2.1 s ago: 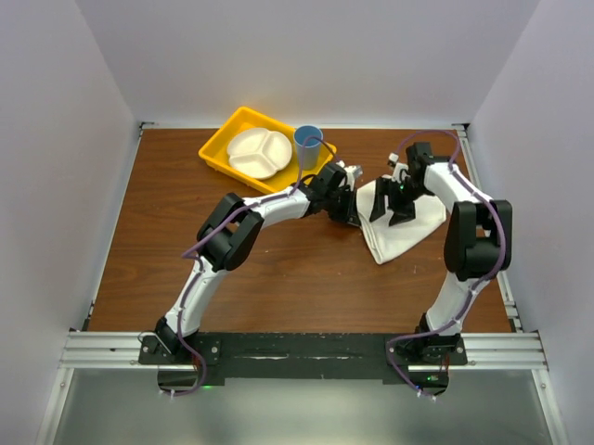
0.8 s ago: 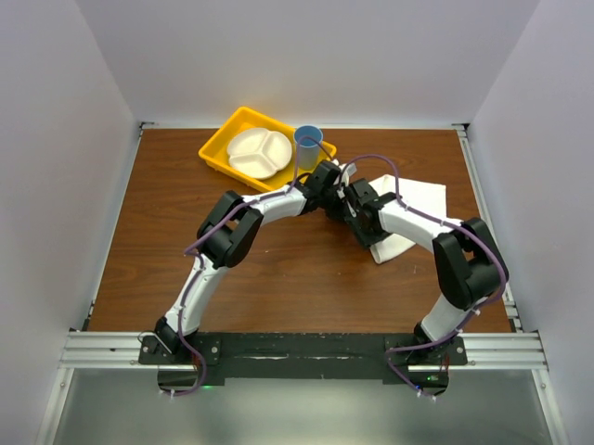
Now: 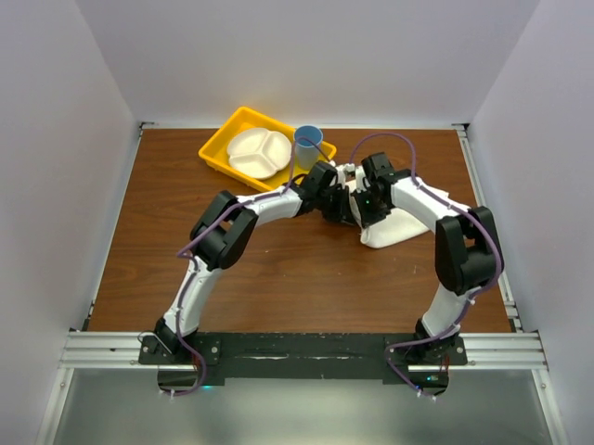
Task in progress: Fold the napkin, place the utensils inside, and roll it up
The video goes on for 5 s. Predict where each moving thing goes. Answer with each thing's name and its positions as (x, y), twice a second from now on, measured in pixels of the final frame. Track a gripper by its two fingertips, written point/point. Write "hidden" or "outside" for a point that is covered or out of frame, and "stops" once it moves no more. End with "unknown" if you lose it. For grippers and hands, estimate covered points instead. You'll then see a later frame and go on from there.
robot's left gripper: (354, 222)/(354, 222) (352, 213)/(352, 213) (357, 208)/(357, 208) (362, 213)/(362, 213) (364, 215)/(364, 215) (364, 215)/(364, 215) (365, 215)/(365, 215) (365, 215)/(365, 215) (365, 215)/(365, 215) (365, 215)/(365, 215) (356, 197)/(357, 197)
robot's right gripper: (364, 226)/(364, 226) (359, 227)/(360, 227) (366, 230)/(366, 230) (366, 230)/(366, 230) (369, 230)/(373, 232) (367, 224)/(387, 224) (377, 239)/(392, 237) (379, 243)/(391, 241) (370, 214)/(372, 214) (367, 222)/(370, 222) (369, 223)/(370, 223)

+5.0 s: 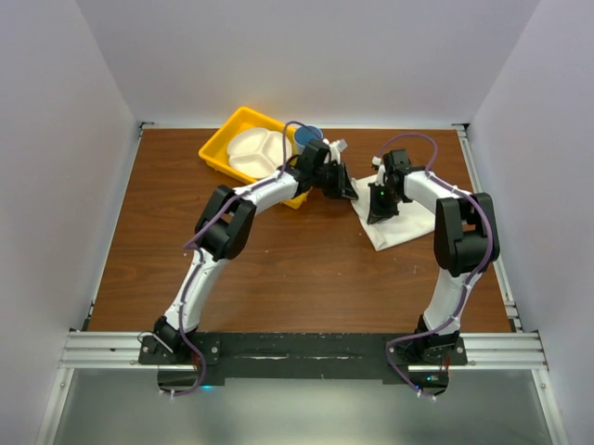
robot's left gripper: (356, 197)/(357, 197) (355, 180)/(355, 180) (346, 192)/(346, 192) (352, 193)/(352, 193) (362, 195)/(362, 195) (356, 200)/(356, 200) (346, 204)/(346, 204) (354, 206)/(356, 206) (361, 207)/(362, 207) stops

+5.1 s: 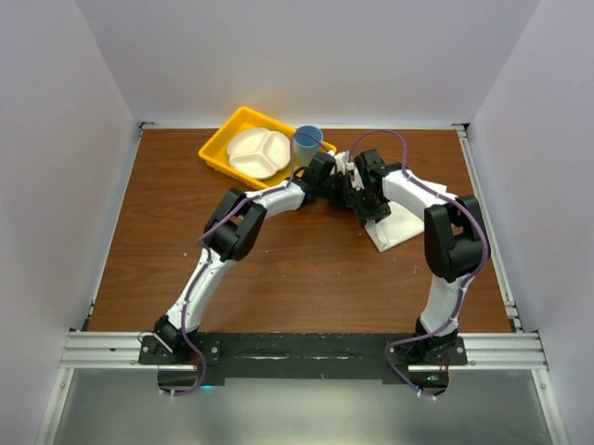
white napkin: (397, 208) (397, 208) (397, 208) (397, 208) (396, 207) (394, 206) (391, 209) (377, 221) (377, 224) (377, 227) (379, 228)
robot's left gripper: (360, 208)/(360, 208) (360, 208)/(360, 208) (360, 208)/(360, 208) (360, 208)/(360, 208) (357, 206)/(357, 206) (354, 204)/(355, 204) (339, 191)/(351, 189) (332, 217)/(343, 213) (326, 227)/(342, 218) (337, 225)/(340, 223) (328, 229)/(341, 221)
robot's right gripper: (362, 226)/(375, 221) (361, 217)/(370, 213) (361, 222)/(366, 219) (364, 227)/(373, 223) (360, 226)/(372, 221) (361, 223)/(362, 223) (354, 224)/(355, 224) (338, 236)/(339, 237) (338, 238)/(339, 238) (340, 240)/(341, 240) (342, 241)/(343, 242)

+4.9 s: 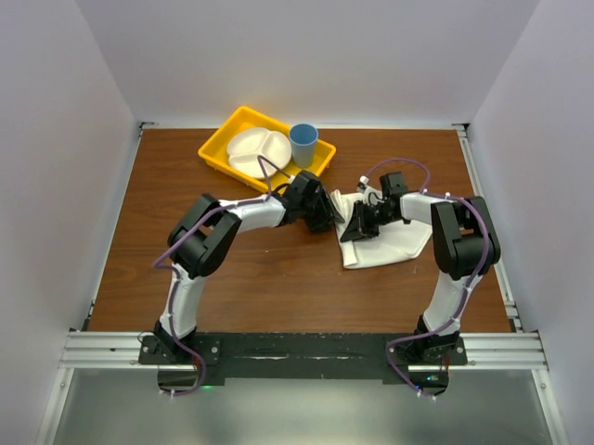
white napkin: (379, 228) (381, 229) (381, 229) (382, 229) (382, 229) (381, 231) (378, 232) (374, 232) (371, 230) (367, 231) (359, 238)
robot's left gripper: (330, 227)/(342, 220) (331, 230)/(345, 220) (339, 230)/(350, 220) (344, 225)/(347, 223) (343, 225)/(344, 225) (342, 228)/(342, 227) (335, 230)/(336, 230) (332, 233)/(333, 233) (330, 232)/(331, 231) (323, 232)/(342, 225) (316, 230)/(330, 228)
robot's right gripper: (342, 240)/(343, 241) (345, 242)/(346, 242) (345, 242)/(346, 242) (346, 241)/(347, 241) (351, 241)/(360, 243) (343, 240)/(362, 236) (333, 240)/(350, 236) (333, 254)/(347, 250) (337, 247)/(338, 247) (328, 246)/(328, 246) (327, 256)/(327, 256)

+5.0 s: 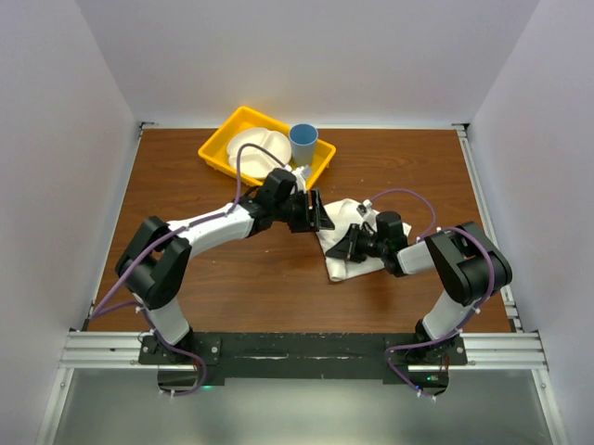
robot's left gripper: (318, 229)/(333, 226) (313, 240)/(324, 235) (326, 231)/(326, 231) (327, 237)/(327, 237) (332, 238)/(332, 238) stops
robot's right gripper: (327, 255)/(327, 255) (327, 258)/(328, 259) (328, 259)/(328, 259) (329, 259)/(329, 259) (326, 256)/(336, 258) (343, 262)/(360, 261) (359, 272)/(363, 272) (338, 258)/(356, 252) (323, 264)/(341, 251) (329, 264)/(343, 251) (333, 257)/(340, 250)

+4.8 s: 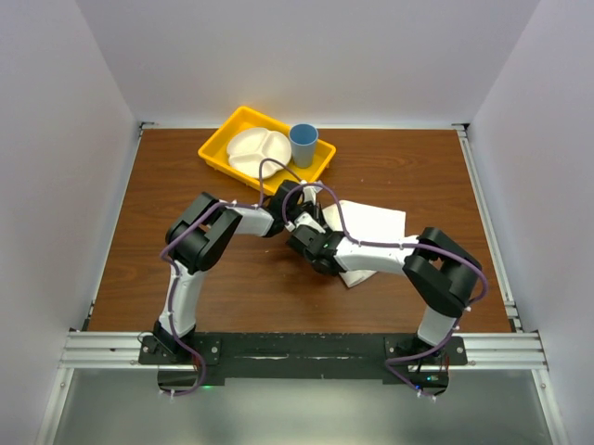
white napkin: (362, 238) (358, 239) (353, 242) (351, 250) (355, 256) (358, 257) (360, 257) (359, 257) (358, 258) (350, 268) (351, 277)
robot's left gripper: (334, 241)/(334, 241) (333, 240)/(333, 240) (318, 221)/(328, 220) (299, 230)/(314, 228) (303, 250)/(321, 242) (317, 250)/(317, 250) (317, 251)/(317, 251) (316, 252)/(316, 252) (314, 252)/(314, 252) (296, 243)/(321, 236) (313, 255)/(319, 255)
robot's right gripper: (331, 260)/(342, 249) (336, 254)/(336, 254) (326, 261)/(327, 261) (323, 269)/(324, 269) (324, 271)/(325, 272) (330, 270)/(331, 270) (325, 272)/(339, 267) (316, 268)/(333, 259) (321, 264)/(328, 261) (318, 269)/(319, 269) (327, 284)/(327, 284)

